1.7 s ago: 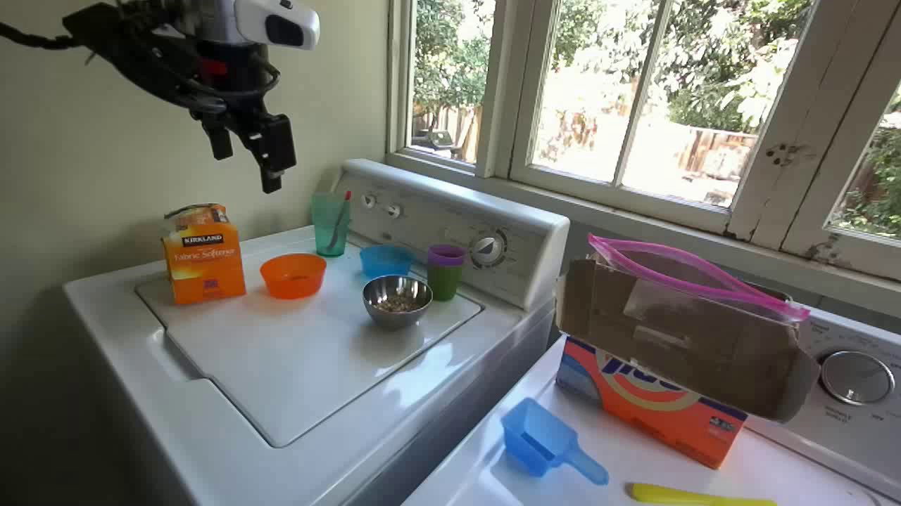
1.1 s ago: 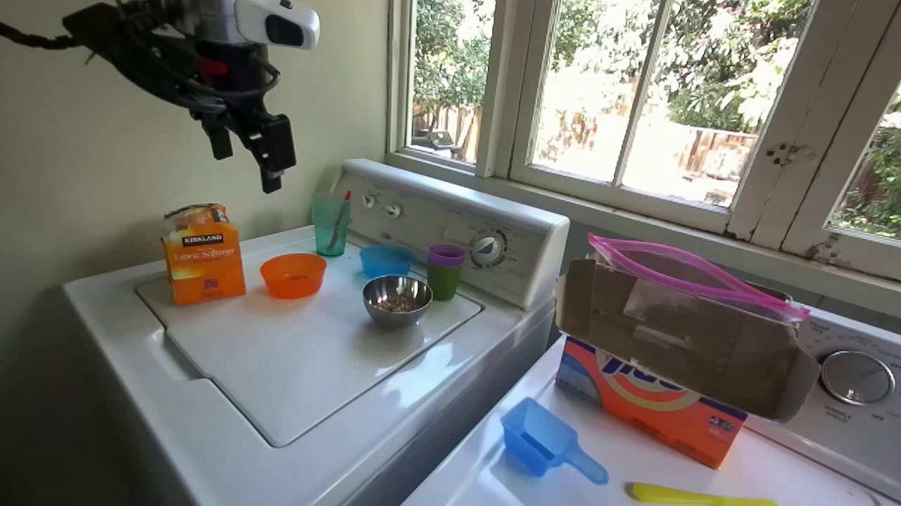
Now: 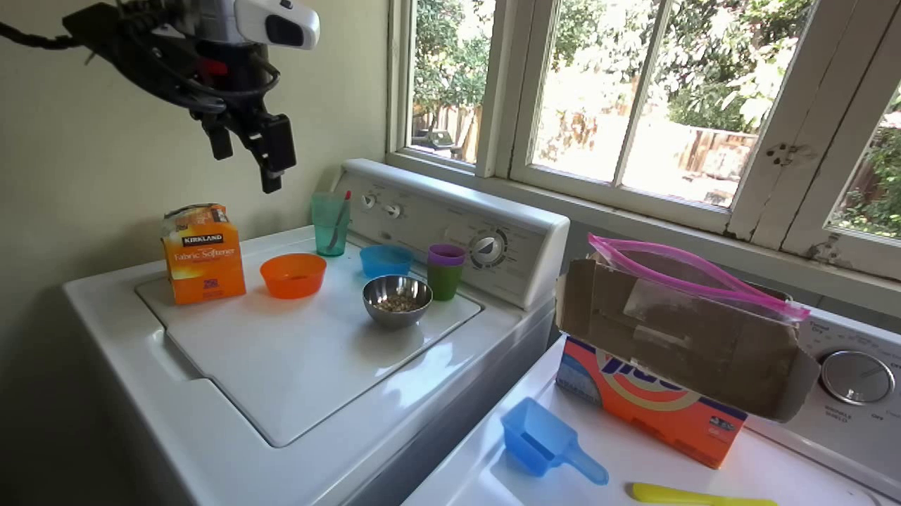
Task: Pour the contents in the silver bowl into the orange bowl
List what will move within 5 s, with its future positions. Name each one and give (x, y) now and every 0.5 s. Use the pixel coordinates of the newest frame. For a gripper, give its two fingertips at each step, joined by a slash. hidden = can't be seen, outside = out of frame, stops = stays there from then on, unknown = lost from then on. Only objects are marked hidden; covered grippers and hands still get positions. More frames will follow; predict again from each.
gripper: (271, 190)/(226, 159) (271, 190)/(226, 159) (271, 190)/(226, 159) (271, 190)/(226, 159) (271, 190)/(226, 159) (280, 188)/(236, 158) (342, 212)/(310, 179) (380, 238)/(352, 200) (405, 253)/(391, 210) (408, 300)/(402, 259) (412, 315)/(406, 275)

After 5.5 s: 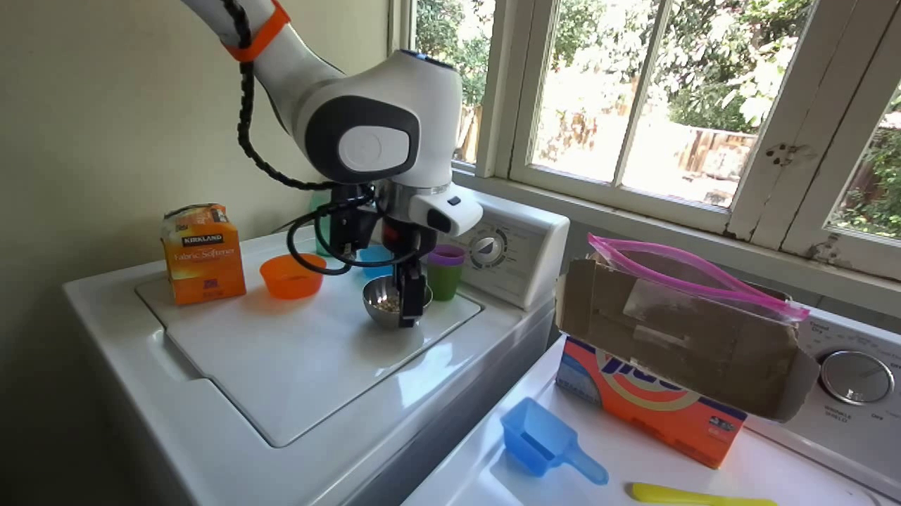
silver bowl: (397, 301) (397, 301) (397, 301) (397, 301) (397, 301) (395, 301) (391, 301) (386, 290) (383, 286) (367, 281) (353, 271)
small beige food pieces: (396, 304) (396, 304) (396, 304) (396, 304) (396, 304) (393, 304) (389, 304) (382, 293) (379, 289) hidden hidden
gripper: (407, 325)/(399, 288) (412, 328)/(404, 295) (418, 328)/(410, 295) (404, 336)/(397, 308) (403, 333)/(395, 307) (398, 323)/(396, 318) (398, 320)/(398, 319) (395, 309)/(394, 307) (392, 302)/(391, 301) (388, 300)/(387, 299) (359, 279)/(359, 278)

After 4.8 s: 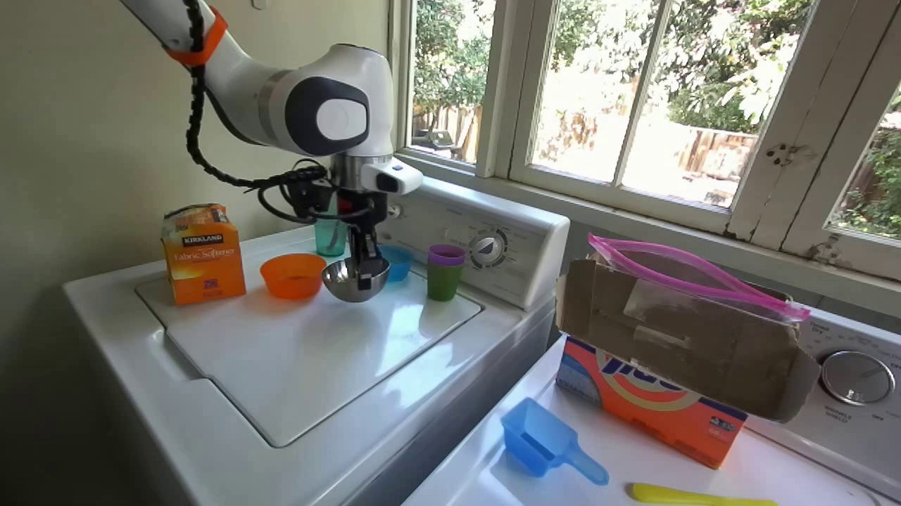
silver bowl: (356, 278) (347, 261) (320, 253) (322, 254) (317, 251) (298, 239) (315, 239) (314, 231) (308, 224) (298, 225) (291, 224)
gripper: (365, 288)/(365, 288) (357, 264)/(357, 264) (328, 249)/(327, 249) (330, 251)/(329, 250) (323, 249)/(323, 248) (303, 224)/(303, 224) (325, 225)/(324, 226) (319, 212)/(318, 213) (311, 203)/(310, 204) (303, 204)/(303, 205) (288, 201)/(288, 203)

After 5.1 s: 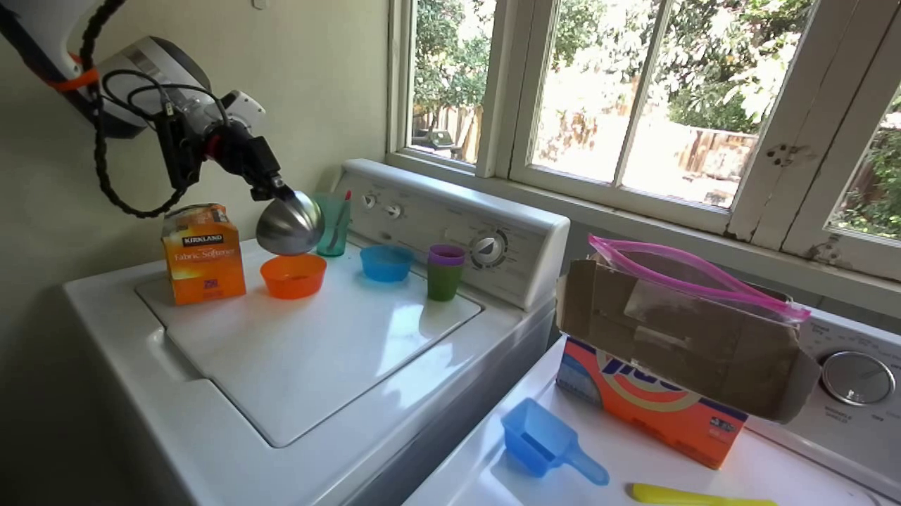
silver bowl: (290, 224) (295, 216) (298, 209) (297, 202) (291, 194) (290, 190) (288, 186) (288, 184) (286, 181) (286, 174) (286, 166)
small beige food pieces: hidden hidden (293, 251) (291, 273) stops
gripper: (290, 199)/(291, 200) (309, 194)/(309, 195) (294, 180)/(294, 182) (291, 173)/(291, 174) (283, 162)/(284, 164) (278, 156)/(279, 158) (278, 152)/(279, 154) (278, 151)/(278, 153) (277, 146)/(277, 148) (275, 138)/(276, 140) (273, 130)/(274, 132)

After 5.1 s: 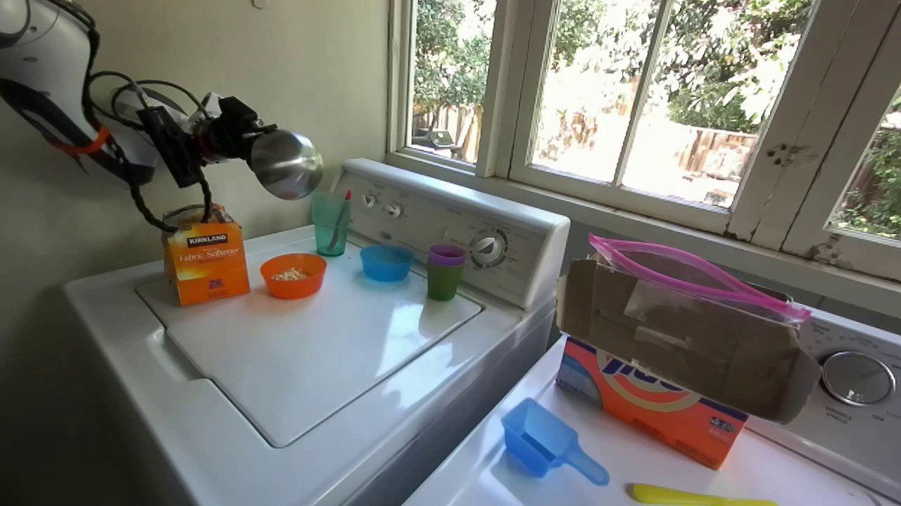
silver bowl: (286, 164) (284, 164) (288, 173) (291, 183) (294, 193) (301, 209) (303, 216) (299, 207) (295, 197) (295, 190) (297, 187)
gripper: (272, 130)/(273, 132) (271, 129)/(272, 131) (271, 131)/(272, 133) (272, 135)/(273, 137) (287, 158)/(287, 159) (300, 179)/(300, 181) (302, 186)/(302, 188) (299, 179)/(299, 181) (289, 164)/(290, 165) (291, 155)/(291, 156) (295, 152)/(295, 154)

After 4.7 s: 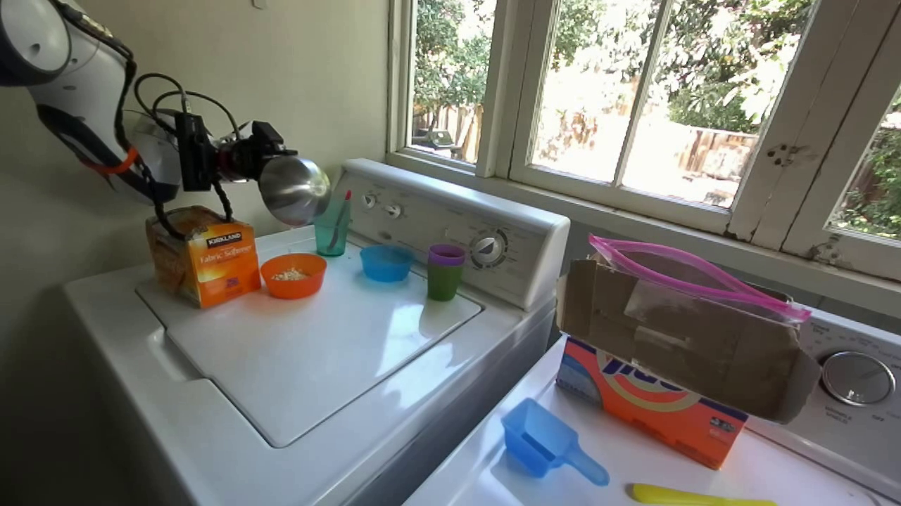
silver bowl: (294, 190) (300, 184) (300, 178) (300, 175) (303, 178) (312, 188) (326, 199) (339, 210) (341, 214) (341, 216) (351, 224)
gripper: (292, 155)/(293, 157) (297, 150)/(298, 152) (297, 144)/(297, 145) (296, 141)/(296, 143) (298, 145)/(299, 146) (305, 155)/(306, 157) (322, 178)/(322, 179) (340, 194)/(340, 195) (338, 201)/(338, 201) (340, 201)/(340, 202) (350, 213)/(350, 214)

